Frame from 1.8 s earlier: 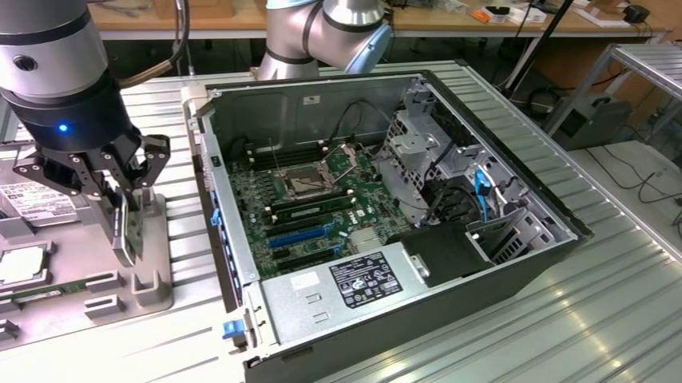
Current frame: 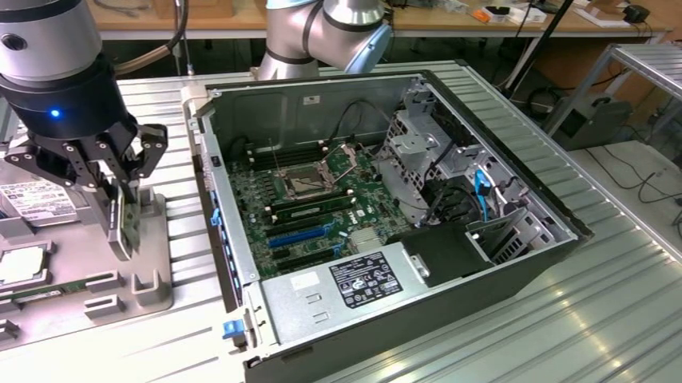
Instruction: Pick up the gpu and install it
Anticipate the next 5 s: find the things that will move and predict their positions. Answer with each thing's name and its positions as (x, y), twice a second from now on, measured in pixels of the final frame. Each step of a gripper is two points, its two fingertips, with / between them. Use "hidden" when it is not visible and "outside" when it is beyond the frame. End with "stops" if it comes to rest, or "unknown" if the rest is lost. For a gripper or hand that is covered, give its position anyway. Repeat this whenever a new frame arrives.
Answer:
graphics card: (125, 219) (124, 218) (122, 216) (121, 215) (121, 214) (120, 212) (120, 210) (118, 209) (117, 207) stops
gripper: (129, 197)/(112, 199) (128, 195)/(111, 197) (128, 193)/(111, 196) (127, 191)/(110, 193) (126, 190)/(109, 192) (125, 188)/(108, 190) (125, 186)/(107, 189) (124, 185)/(106, 187) (123, 183)/(106, 185) stops

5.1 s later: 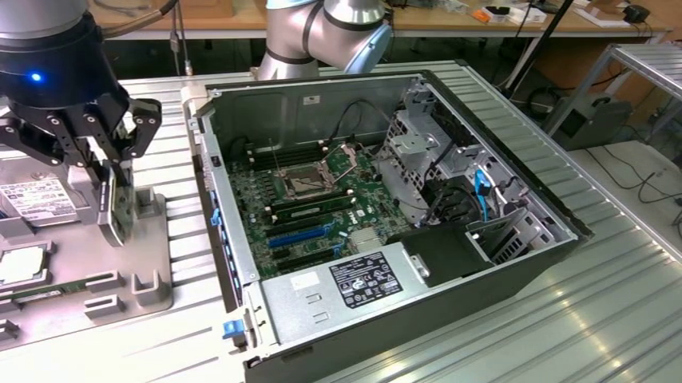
graphics card: (115, 203) (114, 201) (113, 199) (112, 196) (111, 194) (109, 191) (108, 188) (107, 185) (106, 183) stops
gripper: (122, 179)/(104, 181) (121, 177)/(103, 179) (120, 174)/(101, 176) (119, 173)/(101, 175) (118, 170)/(99, 171) (116, 167)/(97, 169) (115, 164)/(96, 165) (114, 161)/(95, 163) (113, 159)/(94, 161) stops

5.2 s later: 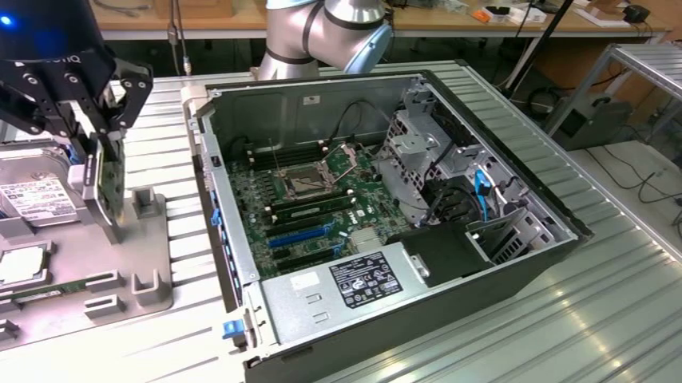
graphics card: (103, 178) (102, 175) (101, 173) (100, 170) (98, 168) (97, 165) (96, 163) (95, 161) (93, 158) (92, 153) (91, 149)
gripper: (111, 153)/(91, 155) (110, 151)/(90, 153) (109, 149)/(89, 151) (108, 147)/(88, 149) (107, 144)/(87, 146) (106, 142)/(86, 143) (105, 140)/(84, 141) (104, 137)/(83, 139) (102, 133)/(81, 134) (99, 126)/(78, 128) (96, 118)/(74, 120)

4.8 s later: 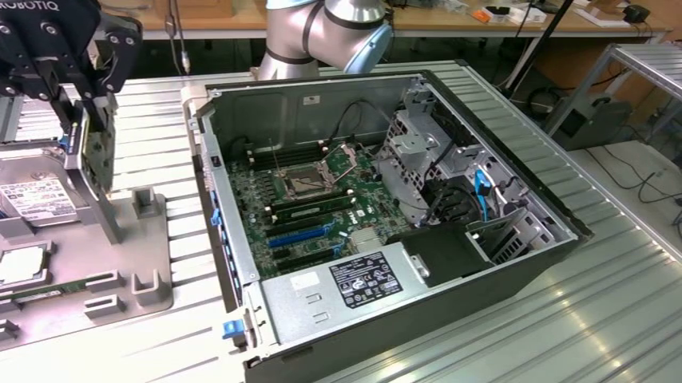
graphics card: (91, 150) (92, 148) (94, 145) (95, 143) (97, 140) (107, 139) (118, 138) (129, 136) (137, 135) (145, 133) (152, 132)
gripper: (98, 123)/(76, 124) (95, 116)/(73, 118) (95, 116)/(73, 118) (99, 116)/(77, 117) (105, 115)/(84, 117) (113, 114)/(92, 116) (124, 113)/(103, 115) (136, 112)/(116, 113) (144, 111)/(124, 113) (153, 111)/(133, 112) (160, 110)/(141, 111)

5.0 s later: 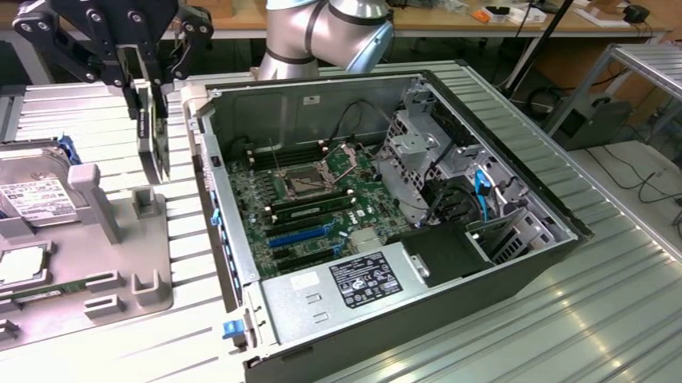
graphics card: (152, 132) (163, 130) (174, 129) (184, 128) (195, 126) (207, 124) (217, 123) (228, 122) (238, 120) (247, 118) (254, 118)
gripper: (160, 110)/(141, 111) (171, 109)/(152, 110) (181, 108)/(162, 109) (194, 107)/(176, 108) (203, 106)/(185, 107) (213, 105)/(195, 106) (223, 104)/(205, 105) (232, 103)/(215, 104) (241, 102)/(224, 103) (249, 101)/(233, 102) (256, 100)/(240, 101)

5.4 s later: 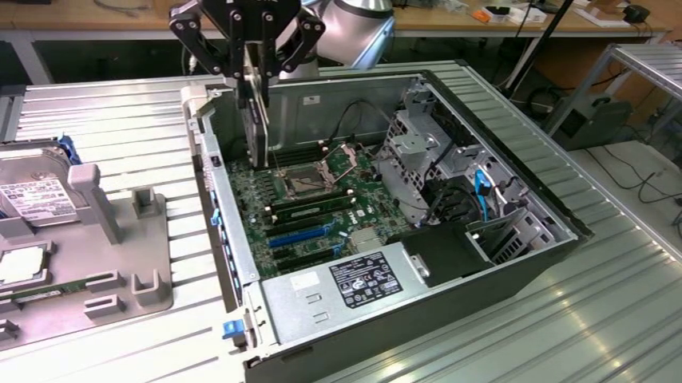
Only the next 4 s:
graphics card: (258, 117) (265, 116) (272, 115) (280, 115) (287, 114) (293, 113) (300, 112) (306, 111) (313, 111)
gripper: (260, 100)/(244, 101) (267, 99)/(251, 100) (276, 98)/(260, 99) (282, 98)/(266, 99) (290, 97)/(275, 98) (297, 96)/(282, 97) (303, 96)/(288, 97) (310, 95)/(295, 96) (315, 95)/(301, 95)

